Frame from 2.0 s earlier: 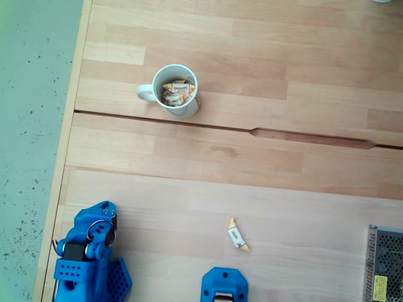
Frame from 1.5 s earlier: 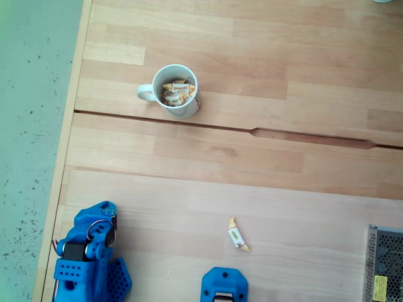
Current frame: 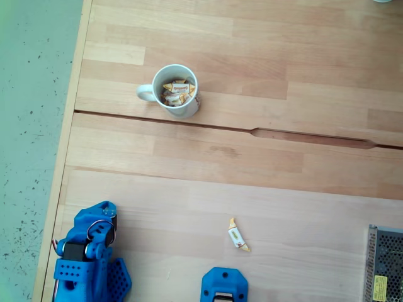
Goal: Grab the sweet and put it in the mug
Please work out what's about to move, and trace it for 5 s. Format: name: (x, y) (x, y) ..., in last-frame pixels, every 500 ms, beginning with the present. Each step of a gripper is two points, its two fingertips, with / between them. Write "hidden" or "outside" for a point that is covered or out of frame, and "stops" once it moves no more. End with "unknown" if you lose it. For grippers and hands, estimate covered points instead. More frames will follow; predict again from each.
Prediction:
blue robot gripper: (111, 212)/(114, 213) (120, 188)/(122, 190) (132, 220)/(135, 222) (151, 243)/(154, 245) (171, 248)/(173, 250) (196, 257)/(198, 258) (216, 261)/(219, 263) (221, 253)/(227, 254) (226, 245)/(235, 245) (228, 241)/(252, 240) (225, 246)/(250, 247)

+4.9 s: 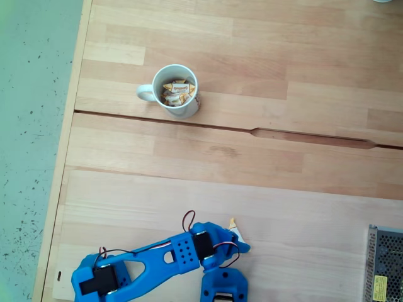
white and yellow wrapped sweet: (237, 236) (237, 236) (237, 236) (237, 236) (237, 236) (237, 237) (232, 236) (226, 235) (216, 230) (194, 208) (171, 186)
blue robot gripper: (224, 247)/(250, 247) (227, 245)/(253, 247) (227, 242)/(248, 243) (228, 237)/(247, 236) (230, 238)/(246, 239) (230, 238)/(246, 240) (226, 237)/(240, 239) (220, 236)/(232, 238) (210, 230)/(222, 233) (189, 207)/(200, 211) (167, 183)/(178, 189)

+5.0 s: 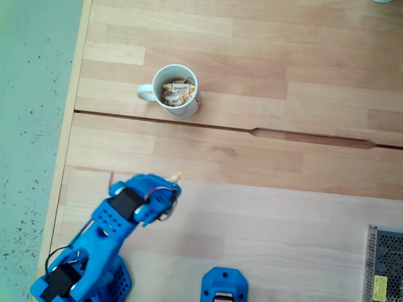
white and yellow wrapped sweet: (171, 186) (175, 145) (179, 104) (173, 94) (170, 91) (177, 91) (182, 92) stops
blue robot gripper: (167, 183)/(178, 189) (170, 140)/(183, 146) (174, 98)/(188, 102) (168, 88)/(182, 92) (166, 83)/(180, 88) (168, 84)/(192, 92) (170, 87)/(187, 93) (161, 101)/(166, 104) (139, 136)/(141, 138) (118, 173)/(120, 175) (117, 184)/(120, 185)

